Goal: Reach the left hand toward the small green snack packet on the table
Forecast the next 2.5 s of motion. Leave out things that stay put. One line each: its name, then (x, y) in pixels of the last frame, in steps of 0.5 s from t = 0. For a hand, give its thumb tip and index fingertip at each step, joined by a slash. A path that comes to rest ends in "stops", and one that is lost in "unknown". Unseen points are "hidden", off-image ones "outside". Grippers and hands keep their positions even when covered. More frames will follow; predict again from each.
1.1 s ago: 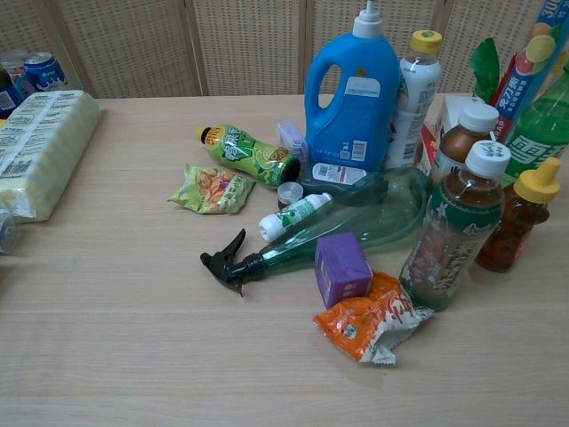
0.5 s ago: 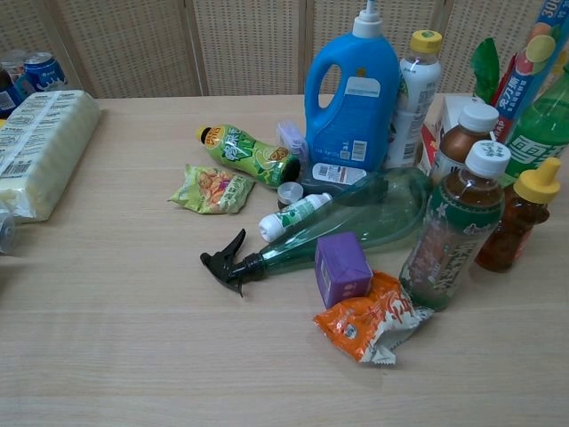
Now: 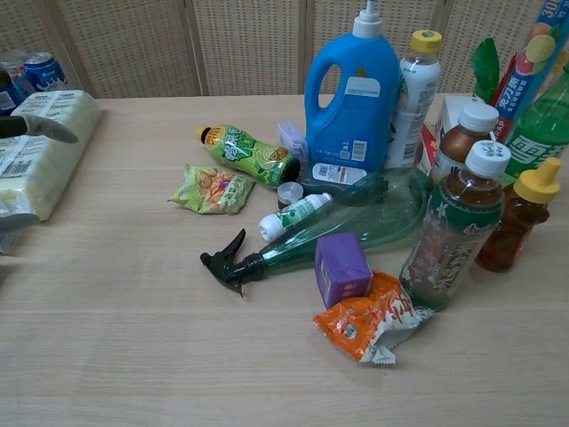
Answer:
small green snack packet: (212, 189) (212, 189) (212, 189) (214, 190) (212, 200) (184, 174)
left robot hand: (37, 219)/(76, 140) (93, 197)/(123, 139) (148, 213)/(172, 165) (193, 212)/(216, 168) (209, 218)/(212, 183) (189, 194)/(187, 156)

